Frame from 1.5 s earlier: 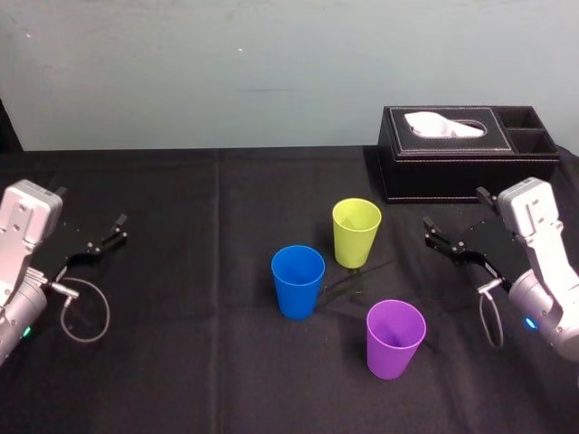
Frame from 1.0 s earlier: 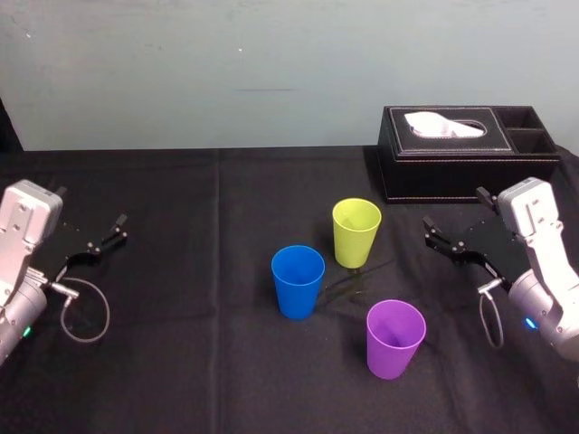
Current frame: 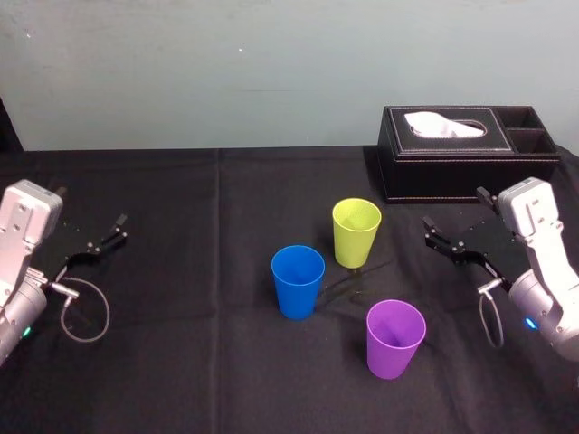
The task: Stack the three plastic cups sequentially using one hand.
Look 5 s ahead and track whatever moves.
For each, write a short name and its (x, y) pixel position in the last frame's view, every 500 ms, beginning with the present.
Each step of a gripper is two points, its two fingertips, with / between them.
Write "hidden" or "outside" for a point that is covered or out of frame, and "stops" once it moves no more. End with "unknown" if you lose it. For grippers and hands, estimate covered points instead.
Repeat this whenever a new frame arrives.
robot's right gripper: (424, 215)/(474, 189) (423, 213)/(473, 187) (442, 224)/(490, 195) (454, 261)/(497, 224) (444, 307)/(481, 262) (430, 345)/(462, 294) (418, 361)/(448, 311) (409, 369)/(438, 320) (396, 370)/(425, 322) (387, 366)/(416, 319) (376, 357)/(406, 311)

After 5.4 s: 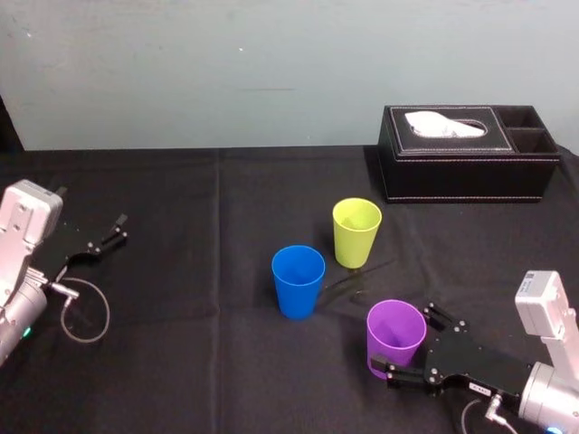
purple plastic cup: (394, 338) (394, 339) (394, 338) (400, 303) (381, 262) (345, 227) (324, 230) (303, 232) (299, 236) (297, 239) (295, 243)
robot's right gripper: (368, 353)/(398, 308) (372, 347)/(395, 312) (373, 345)/(395, 313) (378, 320)/(402, 288) (365, 257)/(392, 227) (319, 231)/(348, 200) (290, 238)/(318, 206) (279, 238)/(308, 206) (275, 240)/(303, 209) (273, 244)/(300, 213) (272, 247)/(299, 217)

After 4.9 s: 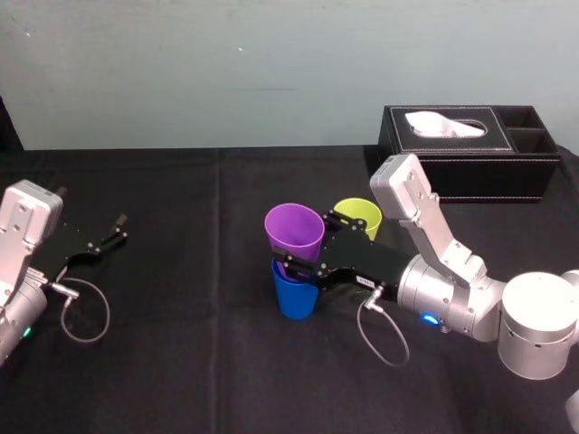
purple plastic cup: (295, 241) (294, 248) (295, 256) (297, 268) (298, 274) stops
robot's right gripper: (272, 246)/(299, 216) (271, 251)/(298, 222) (269, 253)/(301, 219) (267, 256)/(304, 216) (286, 240)/(326, 201) (343, 220)/(385, 187) (364, 234)/(406, 205) (358, 256)/(397, 229) (357, 258)/(395, 232) (351, 255)/(390, 228) (344, 249)/(382, 222)

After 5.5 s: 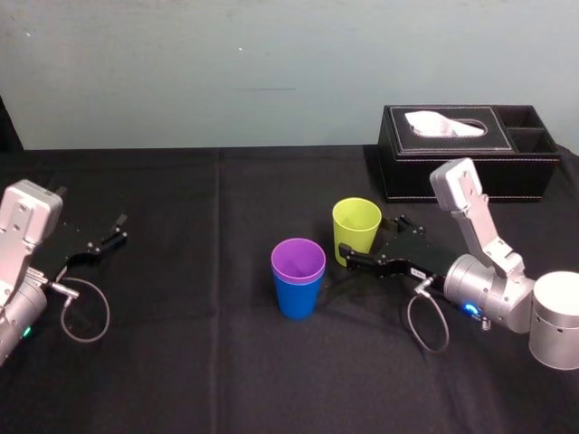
lime green plastic cup: (356, 232) (355, 232) (355, 232) (354, 232) (353, 232) (359, 226) (368, 216) (368, 205) (344, 207) (319, 215) (306, 224)
robot's right gripper: (338, 243)/(375, 217) (331, 238)/(368, 211) (328, 236)/(364, 210) (331, 233)/(360, 212) (333, 232)/(360, 213) (336, 229)/(363, 210) (352, 213)/(381, 194) (346, 205)/(377, 183) (322, 206)/(352, 180) (296, 221)/(326, 191) (282, 231)/(312, 200)

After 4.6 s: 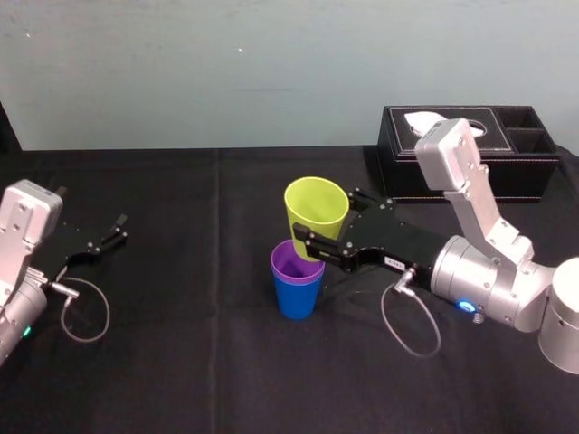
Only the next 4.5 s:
lime green plastic cup: (315, 218) (304, 226) (300, 231) (299, 236) (299, 241) (299, 248) (298, 256) (298, 265) stops
robot's right gripper: (292, 223)/(322, 193) (281, 232)/(311, 201) (278, 236)/(307, 206) (276, 242)/(305, 211) (277, 247)/(305, 217) (278, 250)/(307, 220) (275, 254)/(311, 216) (274, 255)/(313, 215) (300, 234)/(341, 196) (363, 209)/(408, 179)

